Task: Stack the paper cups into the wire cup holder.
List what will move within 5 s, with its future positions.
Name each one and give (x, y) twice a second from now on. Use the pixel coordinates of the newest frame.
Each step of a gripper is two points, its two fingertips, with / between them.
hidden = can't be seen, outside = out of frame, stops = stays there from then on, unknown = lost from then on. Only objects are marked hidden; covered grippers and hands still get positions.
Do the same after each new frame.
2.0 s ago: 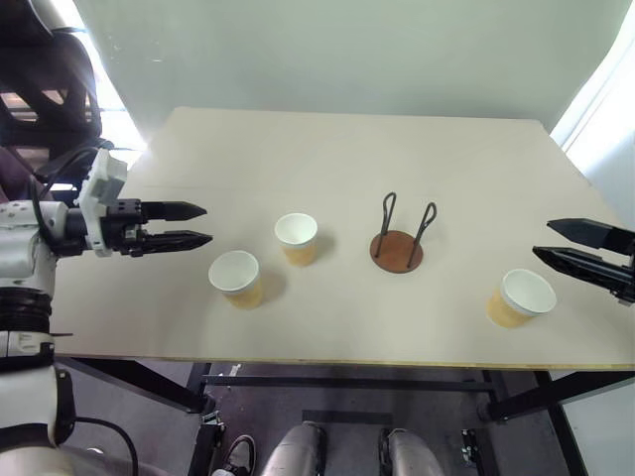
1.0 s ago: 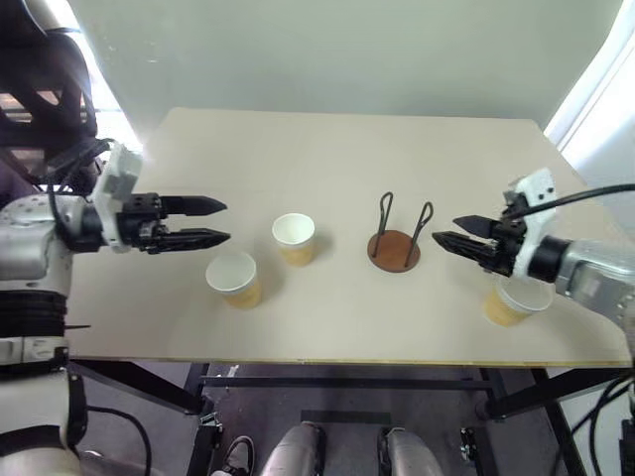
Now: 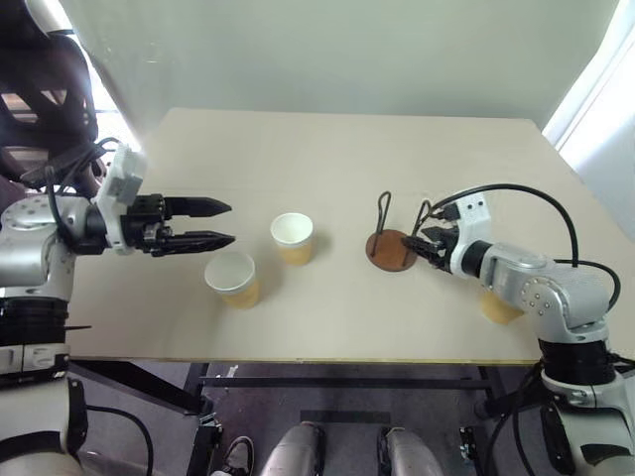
wire cup holder with wooden base: (397, 239) (391, 237) (353, 276) (347, 293) (352, 295) stops
yellow paper cup: (515, 297) (515, 297) hidden hidden (515, 296) (516, 296) hidden (517, 298) (516, 296) (509, 294) (500, 276)
left gripper: (232, 208)/(236, 239) (229, 210)/(233, 241) (223, 211)/(227, 242) (224, 211)/(227, 241) (228, 209)/(231, 240) (228, 207)/(231, 238) (231, 202)/(234, 234) (252, 201)/(252, 236) (243, 208)/(243, 242) (241, 205)/(240, 240) (234, 191)/(232, 228)
right gripper: (421, 230)/(401, 240) (401, 232)/(395, 235) (368, 269)/(365, 274) (361, 285)/(357, 291) (364, 287)/(360, 294) (392, 286)/(382, 310) (464, 284)/(450, 318) (529, 287)/(512, 320) (508, 291)/(495, 323) (505, 291)/(493, 312) (499, 274)/(487, 286)

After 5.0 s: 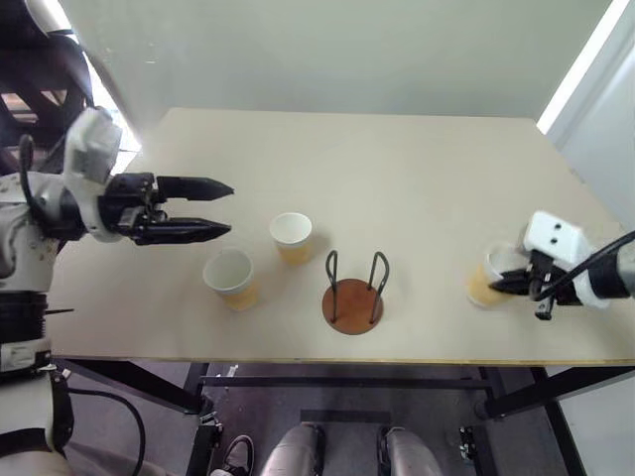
yellow paper cup: (500, 276) (423, 196) (380, 230) (357, 259) (349, 280) (351, 285) (349, 285) (351, 286) (351, 287) (354, 287) (358, 288)
yellow paper cup: (232, 280) (228, 281) (228, 281) (228, 281) (228, 281) (228, 281) (225, 282) (227, 282) (227, 281) (229, 256) (252, 221)
left gripper: (234, 191)/(232, 228) (223, 198)/(219, 232) (219, 203)/(216, 237) (218, 206)/(215, 240) (218, 207)/(216, 242) (208, 216)/(207, 253) (196, 251)/(192, 288) (210, 268)/(205, 304) (228, 274)/(222, 304) (232, 256)/(237, 277) (247, 224)/(260, 246)
right gripper: (499, 274)/(487, 286) (437, 196)/(417, 214) (388, 228)/(373, 245) (363, 251)/(352, 267) (354, 257)/(350, 278) (384, 241)/(378, 280) (452, 217)/(440, 266) (459, 222)/(447, 272) (455, 228)/(444, 279) (459, 235)/(446, 288) (465, 243)/(449, 299)

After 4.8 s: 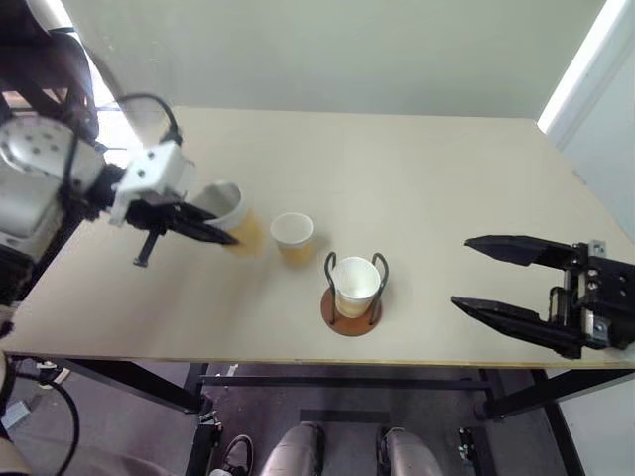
wire cup holder with wooden base: (353, 297) (358, 299) (363, 301) (366, 302) stops
yellow paper cup: (355, 287) (361, 289) (367, 291) (370, 293) stops
yellow paper cup: (230, 218) (286, 226) (342, 233) (375, 242) (374, 254) (375, 265) (373, 275) (370, 287) stops
yellow paper cup: (294, 239) (298, 240) (303, 240) (306, 241) (306, 241) (307, 241) (305, 242) (304, 243) (308, 243) stops
left gripper: (225, 221)/(240, 243) (279, 228)/(291, 251) (334, 235)/(342, 260) (366, 243)/(370, 268) (365, 254)/(367, 278) (370, 261)/(365, 285) (359, 234)/(348, 263) (334, 186)/(321, 224) (320, 206)/(312, 240) (319, 223)/(309, 255) (317, 240)/(307, 271)
right gripper: (464, 243)/(450, 298) (465, 244)/(447, 300) (466, 244)/(443, 302) (467, 245)/(440, 302) (468, 244)/(439, 299) (467, 241)/(438, 297) (467, 243)/(438, 297) (467, 248)/(440, 300) (476, 258)/(450, 310) (486, 267)/(462, 317) (497, 277)/(473, 323)

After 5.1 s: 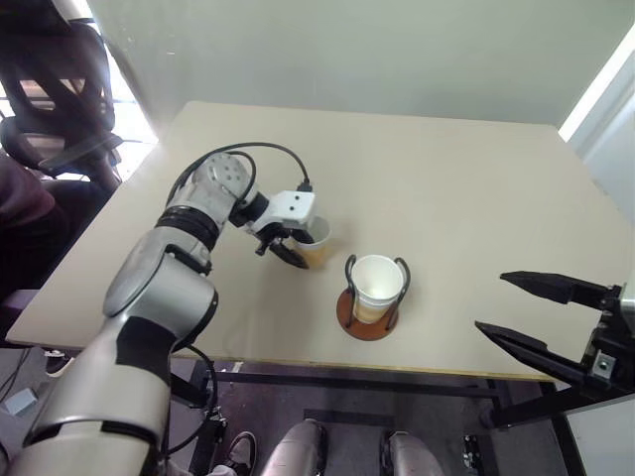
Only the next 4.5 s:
yellow paper cup: (311, 242) (332, 201) (372, 208) (378, 243) (378, 264) (377, 276) (375, 280) (372, 280) (368, 280) (365, 280)
left gripper: (314, 243)/(309, 268) (331, 202)/(333, 219) (365, 209)/(368, 225) (372, 244)/(372, 259) (371, 268)/(368, 282) (380, 265)/(361, 286) (375, 201)/(357, 233) (282, 204)/(275, 233) (220, 210)/(220, 237) (211, 216)/(211, 243)
right gripper: (499, 276)/(474, 322) (509, 257)/(480, 311) (526, 234)/(490, 294) (541, 228)/(500, 289) (546, 231)/(503, 290) (541, 244)/(500, 301) (533, 255)/(499, 307) (526, 248)/(500, 308) (519, 242)/(499, 305) (514, 240)/(498, 300)

